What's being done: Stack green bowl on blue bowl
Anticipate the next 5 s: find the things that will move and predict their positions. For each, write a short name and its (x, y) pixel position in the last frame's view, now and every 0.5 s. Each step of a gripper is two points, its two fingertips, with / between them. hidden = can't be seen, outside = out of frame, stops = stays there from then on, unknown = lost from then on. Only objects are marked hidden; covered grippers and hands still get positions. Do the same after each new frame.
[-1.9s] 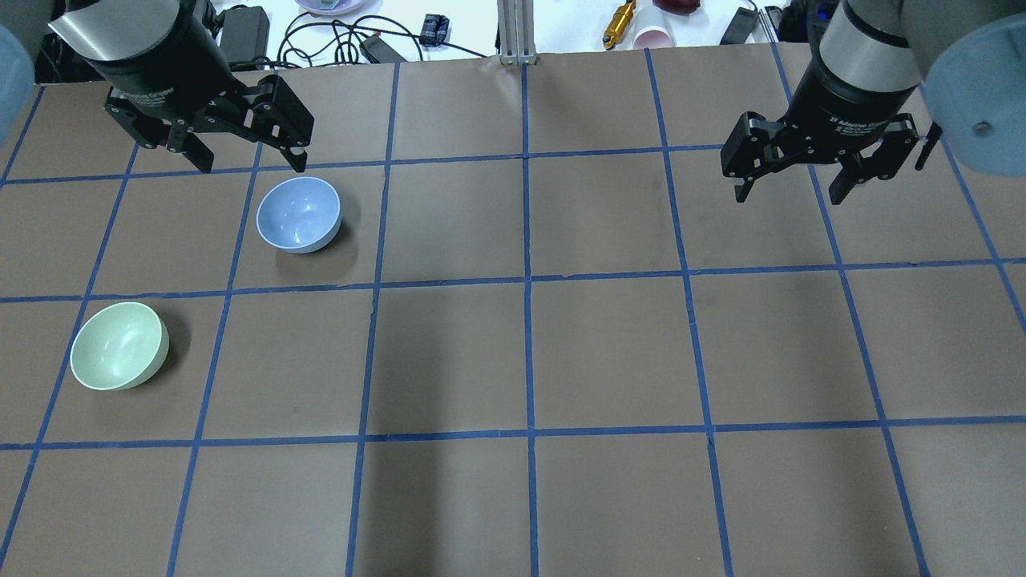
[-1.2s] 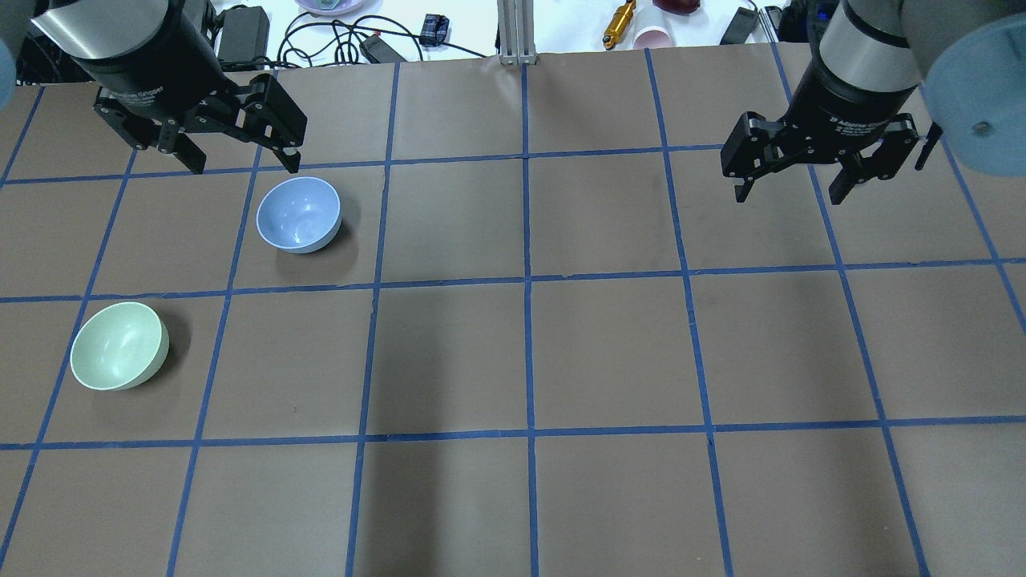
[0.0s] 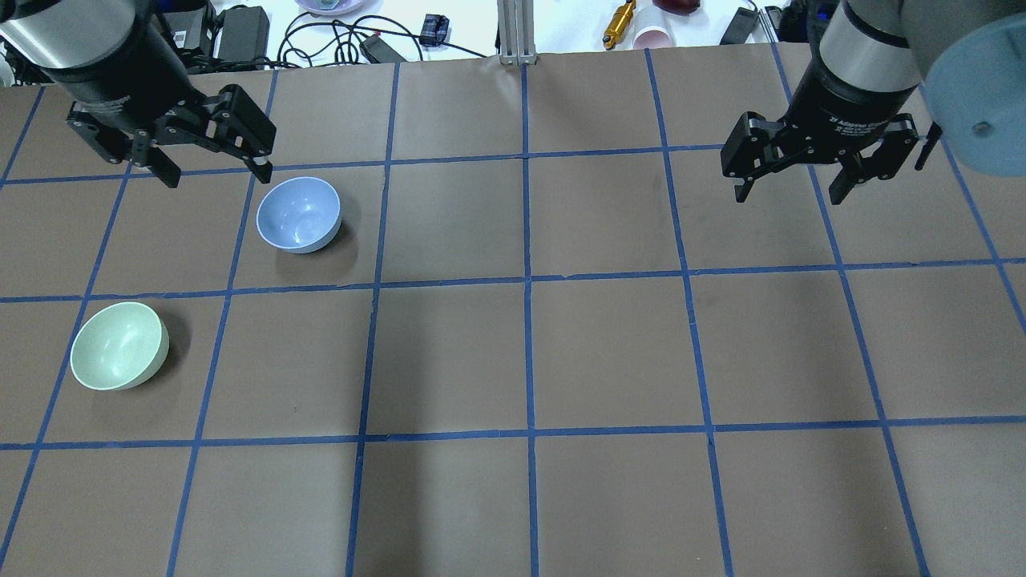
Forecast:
left gripper: (266, 181)/(173, 184) (177, 210)/(93, 220) (94, 283)/(23, 293) (78, 327)/(11, 336) (88, 340)/(26, 347) (104, 346)/(47, 350) (116, 353)/(63, 354) (123, 357)/(68, 358) (126, 361)/(71, 361) (123, 363)/(81, 363) (117, 364)/(93, 364)

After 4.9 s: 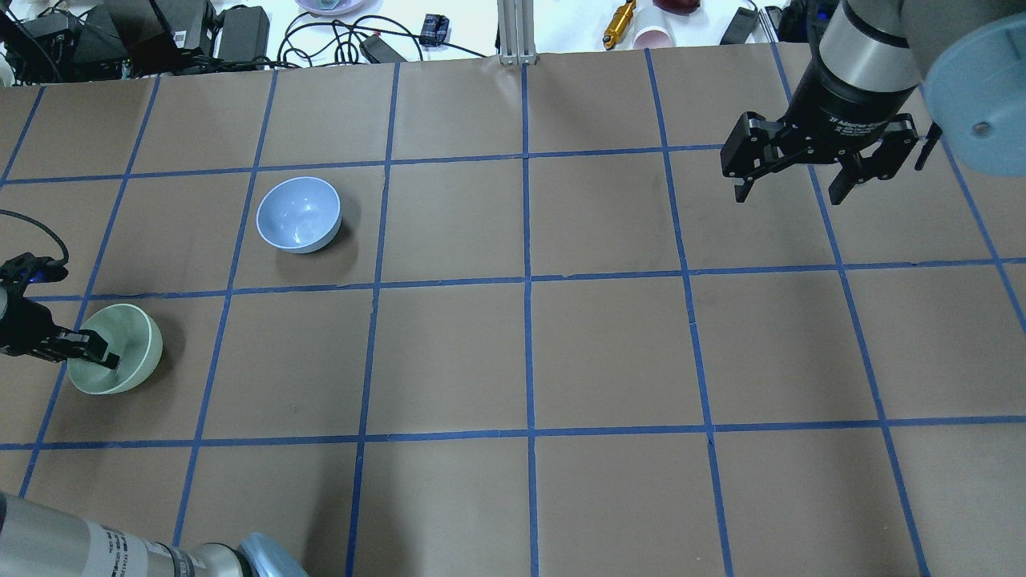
green bowl: (114, 349) (115, 349) (118, 349) (121, 340) (118, 322) (137, 278) (196, 192) (238, 181) (265, 178) (273, 184) (276, 186)
left gripper: (117, 364)/(93, 364) (116, 363)/(93, 363) (113, 360)/(92, 360) (106, 347)/(87, 347) (102, 328)/(82, 328) (120, 288)/(101, 287) (178, 210)/(159, 208) (220, 200)/(201, 198) (246, 198)/(227, 196) (254, 204)/(235, 202) (258, 205)/(239, 204)

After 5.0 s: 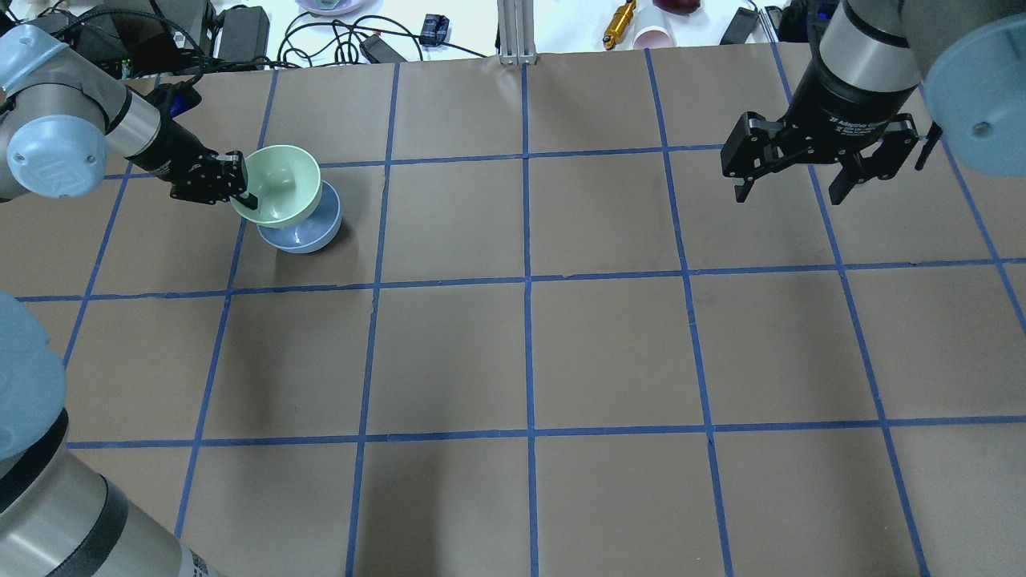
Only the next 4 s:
green bowl: (276, 186) (286, 199) (292, 207) stops
left gripper: (258, 205)/(239, 204) (264, 205)/(242, 207) (270, 199)/(239, 204) (275, 181)/(224, 186) (280, 163)/(210, 168) (286, 162)/(205, 167) (291, 171)/(205, 174) (296, 179)/(205, 182) (291, 182)/(199, 180)

